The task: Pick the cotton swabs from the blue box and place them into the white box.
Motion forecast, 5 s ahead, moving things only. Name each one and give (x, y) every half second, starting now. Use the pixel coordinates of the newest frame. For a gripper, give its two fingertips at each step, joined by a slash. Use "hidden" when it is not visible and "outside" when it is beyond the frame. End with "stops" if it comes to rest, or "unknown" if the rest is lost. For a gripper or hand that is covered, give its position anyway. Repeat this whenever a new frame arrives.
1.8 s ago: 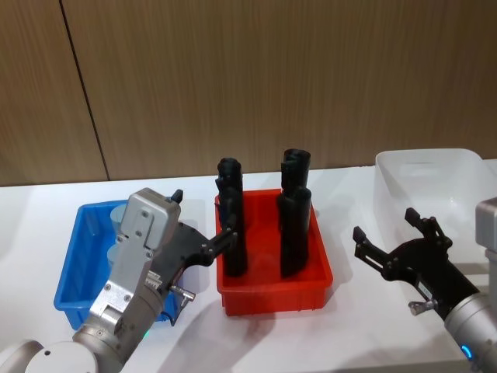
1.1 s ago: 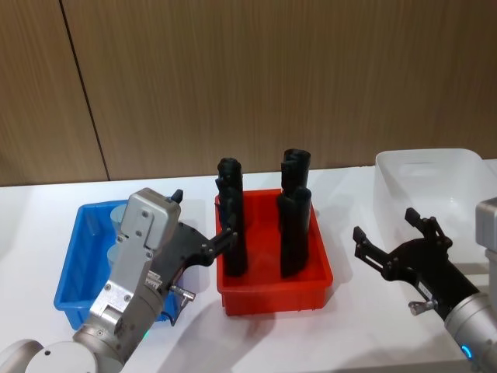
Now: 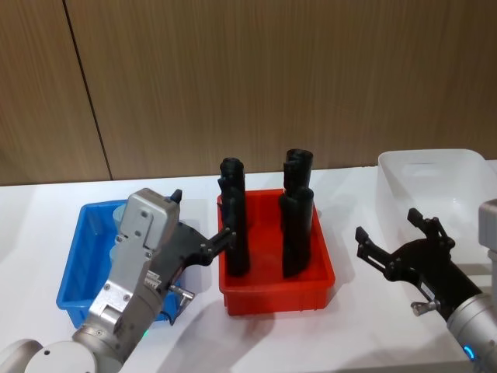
cotton swab jar with blue lid: (126, 267) hidden (126, 267) (126, 267) (126, 267) (126, 267) (126, 267) (126, 267) (128, 267) (123, 251) (132, 216)
robot's left gripper: (174, 199)/(225, 221) (141, 203)/(193, 221) (99, 217)/(151, 227) (84, 231)/(134, 238) (86, 238)/(133, 244) (92, 243)/(137, 249) (98, 246)/(141, 252) (107, 248)/(148, 255) (117, 249)/(147, 255) (111, 234)/(139, 240) (116, 193)/(146, 203)

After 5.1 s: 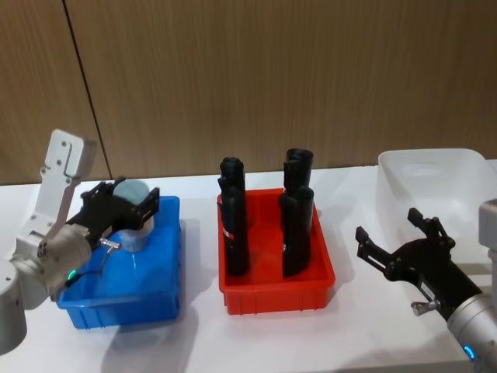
cotton swab jar with blue lid: (134, 208) (167, 190) (204, 187) (244, 190) (266, 190) (275, 190) stops
robot's left gripper: (121, 186)/(151, 197) (155, 164)/(184, 178) (203, 160)/(228, 177) (246, 162)/(266, 180) (267, 161)/(285, 178) (274, 161)/(291, 177) stops
robot's right gripper: (357, 229)/(407, 211) (357, 229)/(407, 211) (357, 230)/(407, 211) (357, 229)/(407, 211) (357, 229)/(407, 211) (347, 230)/(395, 208) (324, 235)/(367, 206) (308, 229)/(348, 197) (293, 224)/(331, 191) (277, 223)/(313, 188) (265, 221)/(300, 186)

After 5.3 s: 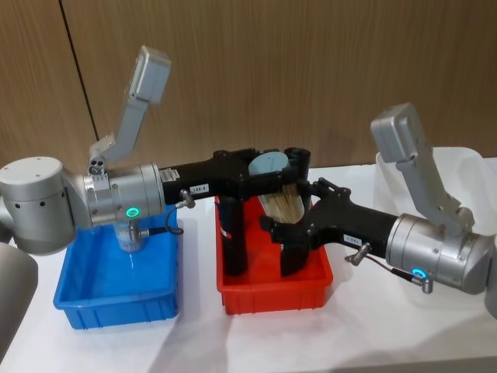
cotton swab jar with blue lid: (276, 189) (278, 188) (276, 187) (276, 187) (294, 195) (337, 195) (394, 182) (412, 202) (430, 221) (443, 235) (445, 239)
robot's right gripper: (261, 219)/(296, 184) (260, 210)/(285, 185) (258, 204)/(280, 182) (259, 202)/(281, 180) (274, 212)/(296, 193) (321, 211)/(345, 196) (380, 190)/(407, 179) (421, 184)/(449, 174) (432, 192)/(458, 182) (428, 196)/(468, 182) (429, 193)/(470, 178)

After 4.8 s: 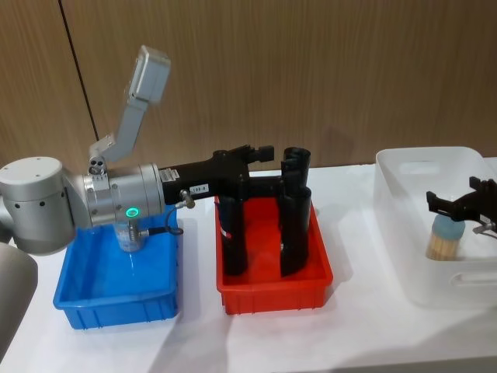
robot's left gripper: (271, 157)/(296, 182) (271, 157)/(296, 181) (271, 157)/(296, 182) (259, 168)/(290, 195) (243, 179)/(278, 207) (226, 187)/(265, 214) (207, 193)/(251, 219) (187, 197)/(236, 221) (179, 198)/(230, 222) stops
robot's right gripper: (429, 194)/(470, 180) (429, 192)/(470, 177) (428, 191)/(470, 177) (411, 200)/(453, 184) (389, 212)/(432, 194) (370, 222)/(416, 204) (358, 229)/(407, 211) (357, 229)/(407, 211) (357, 229)/(407, 211) (350, 226)/(399, 207) (333, 217)/(378, 197)

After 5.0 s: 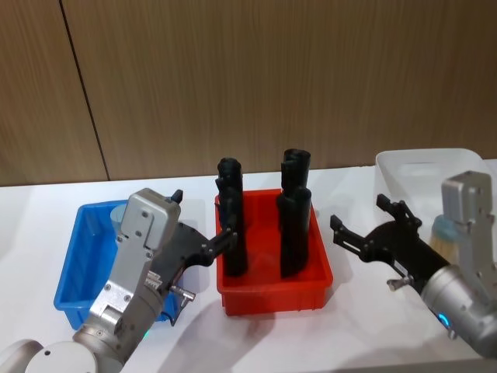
black roll of garbage bags: (294, 232) (294, 232) (294, 232) (294, 232) (294, 232) (294, 232) (294, 232) (295, 230) (296, 225) (299, 205) (309, 170)
robot's right gripper: (333, 217)/(378, 197) (320, 209)/(360, 189) (307, 208)/(343, 188) (294, 208)/(327, 188) (287, 205)/(318, 185) (285, 202)/(315, 183) (282, 202)/(311, 184) (280, 203)/(307, 186) (286, 197)/(301, 188) (288, 176)/(300, 168) (304, 140)/(315, 132)

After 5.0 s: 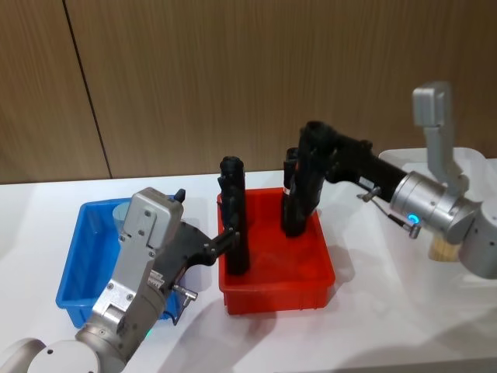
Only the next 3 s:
black roll of garbage bags: (309, 170) (346, 142) (398, 128) (447, 134) (437, 166) (427, 198) (422, 218)
robot's right gripper: (304, 140)/(315, 132) (342, 111)/(356, 103) (393, 97)/(409, 90) (440, 104)/(458, 98) (456, 114)/(475, 109) (450, 119)/(489, 108) (447, 120)/(493, 107)

